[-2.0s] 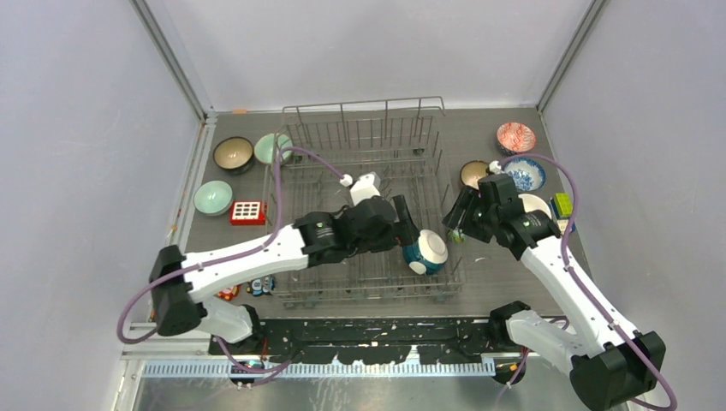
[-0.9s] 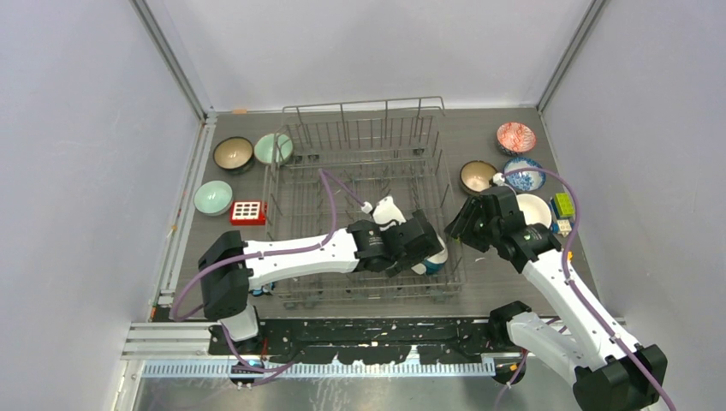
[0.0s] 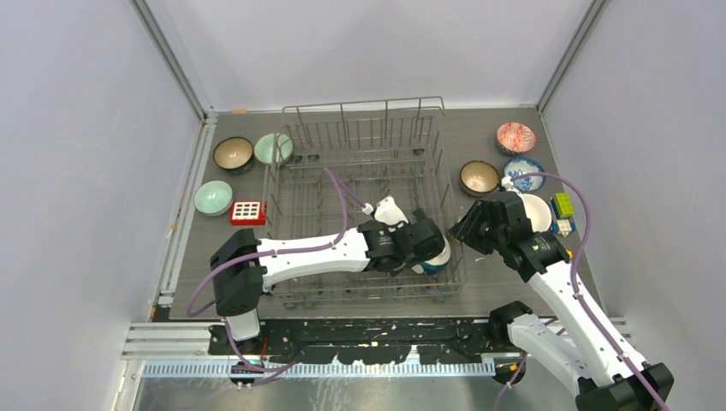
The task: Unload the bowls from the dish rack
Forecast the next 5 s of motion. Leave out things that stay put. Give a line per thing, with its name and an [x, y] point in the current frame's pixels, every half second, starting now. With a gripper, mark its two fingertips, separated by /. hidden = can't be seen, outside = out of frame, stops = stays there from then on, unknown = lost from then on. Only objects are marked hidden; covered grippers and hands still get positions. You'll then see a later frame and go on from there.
robot's left gripper: [405, 261]/[435, 242] [399, 264]/[432, 247] [397, 264]/[433, 254] [401, 267]/[434, 254] [403, 265]/[432, 257] [405, 263]/[432, 258] [406, 261]/[433, 259] [408, 257]/[435, 257] [405, 244]/[432, 247] [425, 237]/[425, 237] [401, 239]/[431, 239]
robot's right gripper: [452, 231]/[463, 237] [449, 231]/[465, 240] [447, 231]/[461, 239] [446, 233]/[461, 241] [446, 233]/[461, 241] [446, 233]/[461, 241] [446, 233]/[461, 241] [449, 228]/[467, 238] [454, 208]/[476, 220] [455, 204]/[478, 216] [447, 217]/[470, 228]

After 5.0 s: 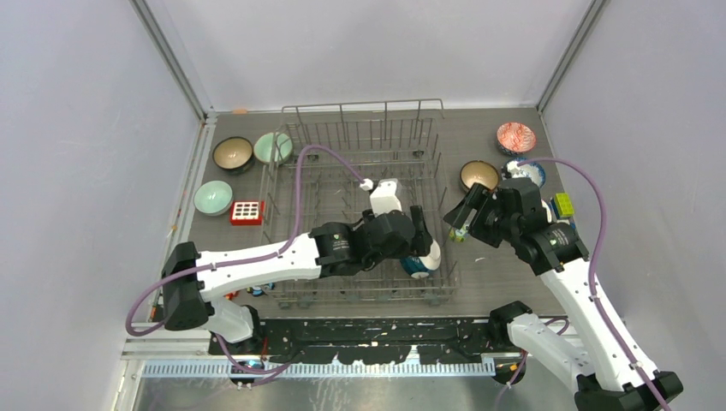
teal bowl with white interior: [421, 257] [421, 257] [421, 257] hidden [423, 257] [424, 257] [428, 255] [431, 254] [432, 252] [425, 239] [421, 235]
robot's left gripper: [399, 240]/[430, 239] [394, 263]/[430, 255] [398, 261]/[435, 253] [400, 265]/[437, 258] [400, 266]/[435, 256] [406, 263]/[438, 255] [417, 259]/[437, 257] [423, 259]/[439, 257] [424, 256]/[439, 257] [439, 240]/[440, 240] [435, 244]/[436, 244]

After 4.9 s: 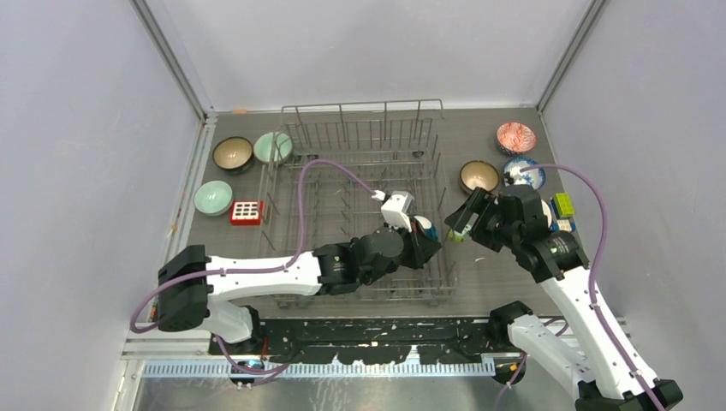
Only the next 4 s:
teal bowl with white interior: [423, 237] [406, 223] [386, 250] [380, 252] [420, 213] [468, 211] [487, 231] [484, 245] [484, 252]
robot's left gripper: [436, 243]/[438, 243] [419, 249]/[420, 250] [375, 280]/[375, 282] [372, 282]/[371, 284] [380, 240]/[375, 287] [337, 207]/[357, 252] [323, 219]/[355, 250] [310, 221]/[348, 242] [316, 228]/[354, 247]
robot's right gripper: [448, 220]/[471, 232] [447, 192]/[471, 198] [413, 227]/[436, 219] [395, 241]/[405, 235] [421, 223]/[422, 222] [519, 208]/[520, 208] [505, 253]/[506, 253] [502, 268]/[502, 269] [500, 274]/[501, 274]

